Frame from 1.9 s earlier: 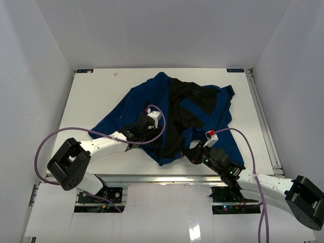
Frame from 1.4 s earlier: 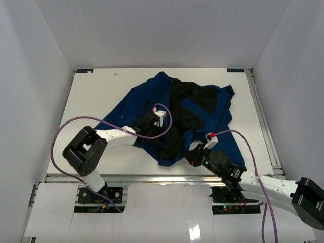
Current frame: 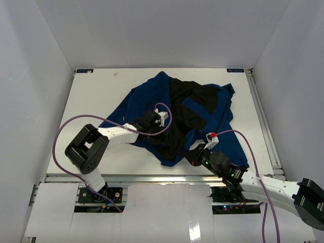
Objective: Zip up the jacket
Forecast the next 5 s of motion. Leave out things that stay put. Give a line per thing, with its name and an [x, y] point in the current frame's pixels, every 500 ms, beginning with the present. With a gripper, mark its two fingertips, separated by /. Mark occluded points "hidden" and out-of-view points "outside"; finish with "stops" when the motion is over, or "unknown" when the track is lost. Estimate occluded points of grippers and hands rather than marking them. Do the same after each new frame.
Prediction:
blue jacket with black lining: [174, 118] [176, 118] [175, 118] [175, 118] [175, 118] [175, 118] [174, 118] [173, 118] [173, 119] [172, 122] [172, 127]
robot's left gripper: [162, 144]/[170, 145] [166, 142]/[166, 142] [164, 144]/[164, 144] [165, 144]/[166, 145] [166, 144]/[167, 144] [168, 142]/[168, 142] [168, 133]/[168, 133] [168, 132]/[168, 132] [167, 132]/[167, 132] [164, 137]/[164, 137] [162, 139]/[162, 139]
robot's right gripper: [183, 153]/[183, 153] [182, 152]/[182, 152] [182, 152]/[182, 152] [182, 152]/[182, 152] [182, 152]/[182, 152] [182, 152]/[182, 152] [183, 154]/[183, 154] [180, 149]/[180, 149] [179, 148]/[179, 148] [175, 141]/[175, 141] [174, 145]/[174, 145]

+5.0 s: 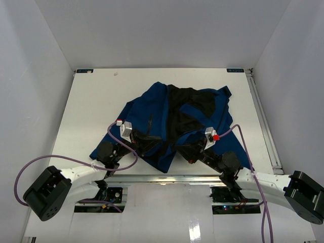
robot's left gripper: [162, 139]/[162, 139] [163, 142]/[163, 142] [161, 145]/[161, 145] [162, 147]/[162, 147] [161, 147]/[161, 147] stops
robot's right gripper: [174, 145]/[174, 145] [170, 150]/[170, 150] [169, 151]/[169, 151] [170, 150]/[170, 150] [169, 151]/[169, 151] [168, 153]/[168, 153] [168, 152]/[168, 152] [169, 151]/[169, 151] [167, 152]/[167, 152] stops

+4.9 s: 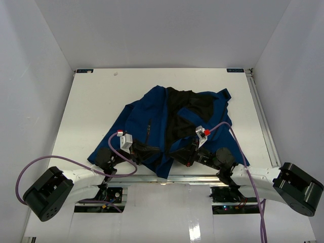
robot's left gripper: [160, 149]/[160, 149] [160, 150]/[160, 150] [160, 151]/[160, 151] [160, 151]/[160, 151] [161, 153]/[161, 153] [161, 156]/[161, 156] [161, 158]/[161, 158] [162, 158]/[162, 158] [162, 156]/[162, 156] [163, 155]/[163, 155] [163, 152]/[163, 154]
robot's right gripper: [168, 153]/[168, 153] [168, 154]/[168, 154] [168, 154]/[168, 154] [168, 154]/[168, 154] [169, 153]/[169, 153] [169, 154]/[169, 154] [169, 155]/[169, 155] [169, 153]/[169, 153] [171, 151]/[171, 151] [172, 150]/[172, 150] [172, 148]/[172, 148]

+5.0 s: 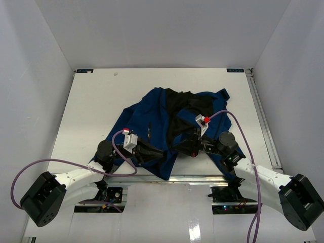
robot's left gripper: [163, 152]/[163, 154] [162, 138]/[164, 146] [162, 133]/[167, 138] [163, 140]/[166, 144] [165, 144]/[167, 146] [166, 146]/[166, 146] [166, 147]/[166, 147] [166, 146]/[166, 146] [167, 145]/[167, 145] [165, 143]/[168, 147] [167, 146]/[167, 146]

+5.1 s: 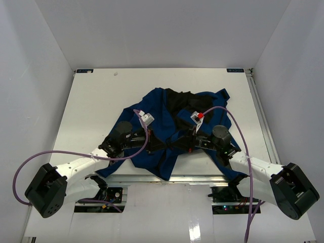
robot's right gripper: [171, 143]/[171, 143] [169, 141]/[169, 141] [170, 140]/[170, 140] [172, 139]/[175, 136] [180, 134]/[187, 130] [171, 153]/[178, 143] [175, 158]/[179, 150] [169, 157]/[172, 150] [167, 156]/[169, 150] [166, 154]/[168, 150] [167, 151]/[168, 149]

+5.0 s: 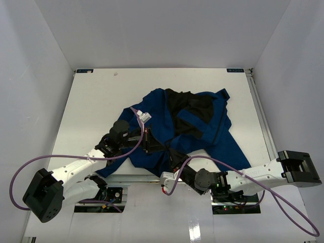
robot's left gripper: [166, 148]/[166, 148] [166, 149]/[166, 149] [166, 148]/[166, 148] [166, 148]/[166, 148] [165, 142]/[165, 142] [164, 139]/[164, 139] [165, 144]/[165, 144] stops
robot's right gripper: [167, 151]/[168, 149] [167, 153]/[169, 149] [168, 150]/[169, 148] [169, 147]/[169, 147] [167, 138]/[167, 138] [167, 134]/[167, 134] [167, 138]/[167, 138] [168, 139]/[168, 138] [167, 140]/[167, 139] [168, 139]/[168, 139] [166, 137]/[166, 137]

